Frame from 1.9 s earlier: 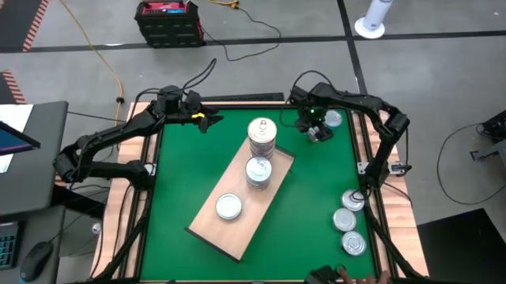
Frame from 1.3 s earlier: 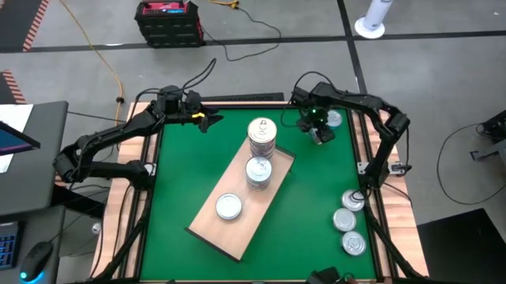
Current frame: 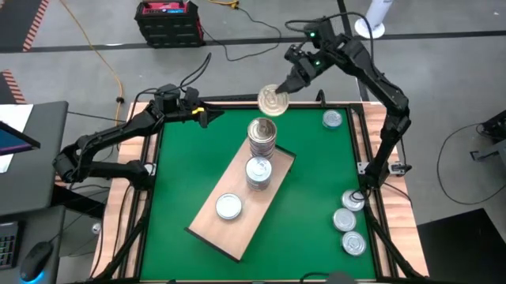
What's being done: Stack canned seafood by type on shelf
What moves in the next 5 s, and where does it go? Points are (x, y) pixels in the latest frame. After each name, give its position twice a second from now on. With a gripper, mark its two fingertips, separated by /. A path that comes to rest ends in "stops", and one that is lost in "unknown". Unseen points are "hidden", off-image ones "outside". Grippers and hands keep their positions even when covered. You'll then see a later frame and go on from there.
gold-lidded can: (273, 100) (266, 115) (266, 118) (266, 121) (265, 123) stops
robot's left gripper: (220, 107)/(224, 111) (220, 107)/(224, 111) (220, 107)/(224, 111) (220, 107)/(224, 111) (220, 107)/(224, 111) (220, 107)/(224, 111) (220, 106)/(224, 111) (220, 106)/(224, 111) (221, 106)/(225, 110) (216, 101)/(221, 106) (208, 99)/(215, 107)
robot's right gripper: (277, 92)/(275, 95) (270, 106)/(268, 109) (267, 112)/(268, 115) (266, 113)/(269, 116) (261, 108)/(264, 113) (260, 112)/(263, 116) (258, 108)/(262, 113) (258, 109)/(263, 113) (285, 91)/(295, 90) (325, 107)/(337, 101) (330, 118)/(341, 111)

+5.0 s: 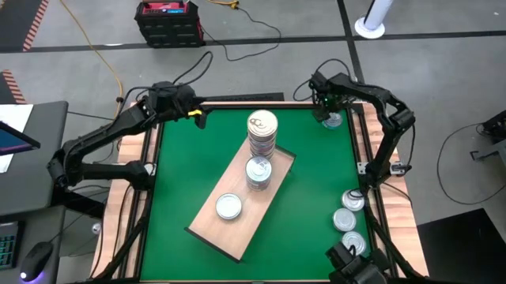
silver can with blue label: (332, 119) (323, 134) (305, 165) (305, 166) (316, 162) (327, 164) (328, 164) (327, 164) (326, 163) (324, 158) (324, 157)
robot's left gripper: (208, 99)/(215, 107) (207, 98)/(214, 106) (207, 100)/(214, 109) (208, 101)/(215, 110) (208, 101)/(215, 110) (209, 102)/(215, 110) (209, 101)/(215, 110) (211, 104)/(216, 112) (212, 109)/(215, 117) (210, 110)/(213, 117) (208, 104)/(212, 111)
robot's right gripper: (330, 118)/(341, 111) (318, 138)/(327, 130) (311, 155)/(321, 148) (312, 162)/(319, 157) (325, 159)/(326, 159) (330, 148)/(332, 145) (331, 167)/(335, 150) (328, 168)/(330, 159) (318, 168)/(318, 166) (324, 161)/(328, 158) (330, 148)/(337, 144)

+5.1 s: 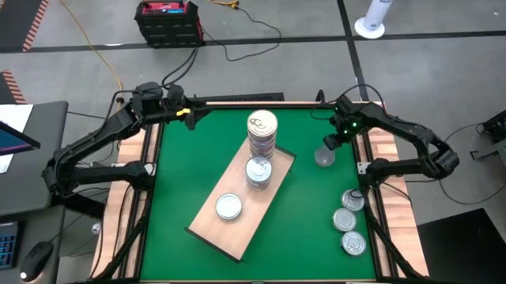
silver can with blue label: (324, 157) (324, 157) (324, 157) (323, 156) (311, 152) (314, 141) (315, 138) (315, 140) (314, 144) (319, 150) (319, 153)
robot's right gripper: (331, 147)/(337, 144) (332, 148)/(336, 146) (324, 150)/(327, 146) (319, 150)/(322, 144) (316, 145)/(318, 144) (323, 130)/(324, 129) (319, 135)/(319, 135) (314, 143)/(315, 141) (314, 152)/(315, 151) (321, 140)/(321, 139) (321, 150)/(330, 142)

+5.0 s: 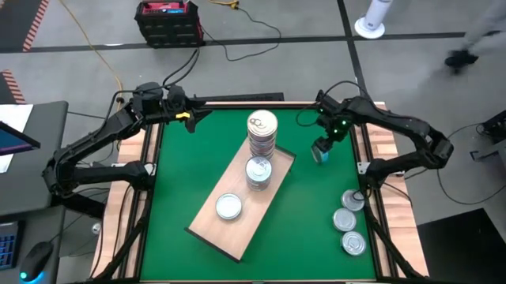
silver can with blue label: (319, 153) (317, 153) (315, 153) (305, 164) (289, 176) (269, 169) (265, 166) (264, 167) (260, 169) stops
robot's left gripper: (207, 103)/(212, 110) (206, 102)/(212, 110) (207, 103)/(212, 111) (207, 105)/(211, 113) (207, 105)/(211, 114) (213, 119)/(213, 132) (224, 137)/(222, 153) (230, 144)/(228, 159) (232, 145)/(229, 161) (232, 145)/(229, 161) (234, 150)/(230, 165)
robot's right gripper: (321, 150)/(330, 142) (318, 156)/(328, 148) (315, 153)/(319, 148) (310, 161)/(314, 157) (287, 174)/(290, 174) (266, 169)/(269, 171) (267, 165)/(271, 168) (263, 161)/(269, 167) (263, 162)/(269, 169) (264, 157)/(270, 164) (257, 156)/(263, 164)

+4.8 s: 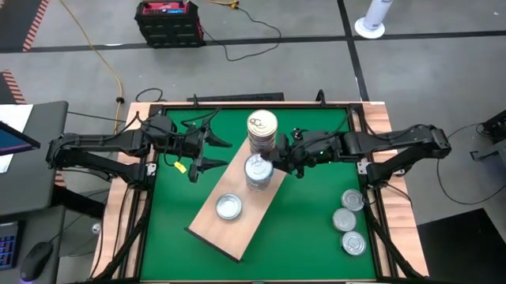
silver can with green and pink label: (344, 219) (344, 219) (344, 219) (344, 219) (344, 219) (344, 219) (342, 221) (341, 222) (340, 223) (333, 219) (322, 214)
robot's left gripper: (232, 147)/(229, 163) (234, 151)/(230, 166) (234, 150)/(230, 165) (232, 149)/(228, 164) (235, 153)/(233, 166) (227, 154)/(230, 167) (223, 149)/(225, 162) (223, 149)/(225, 162) (223, 154)/(225, 167) stops
robot's right gripper: (262, 156)/(268, 164) (259, 157)/(265, 164) (266, 156)/(272, 163) (284, 164)/(290, 164) (340, 192)/(340, 180) (341, 207)/(338, 197) (341, 210)/(340, 204) (329, 206)/(329, 204) (335, 217)/(334, 215) (332, 214)/(331, 213) (324, 199)/(324, 198)

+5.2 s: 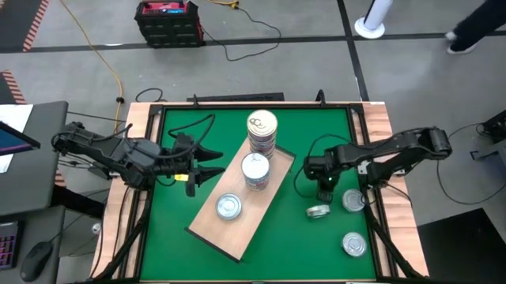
silver can with green and pink label: (318, 211) (316, 211) (319, 211) (321, 211) (312, 213) (273, 216) (235, 207) (225, 204) (227, 209) (219, 213) (204, 219)
robot's left gripper: (223, 156)/(225, 169) (219, 144)/(224, 156) (222, 148)/(225, 161) (221, 150)/(225, 162) (226, 157)/(231, 168) (230, 174)/(231, 188) (204, 197)/(202, 213) (198, 195)/(197, 211) (198, 197)/(197, 212) (200, 199)/(199, 214) (198, 209)/(197, 224)
robot's right gripper: (322, 193)/(322, 193) (326, 216)/(324, 203) (326, 219)/(322, 203) (321, 217)/(317, 205) (315, 222)/(312, 213) (276, 220)/(273, 209) (234, 219)/(234, 208) (226, 215)/(225, 207) (230, 227)/(228, 212) (231, 220)/(231, 205) (232, 222)/(232, 208)

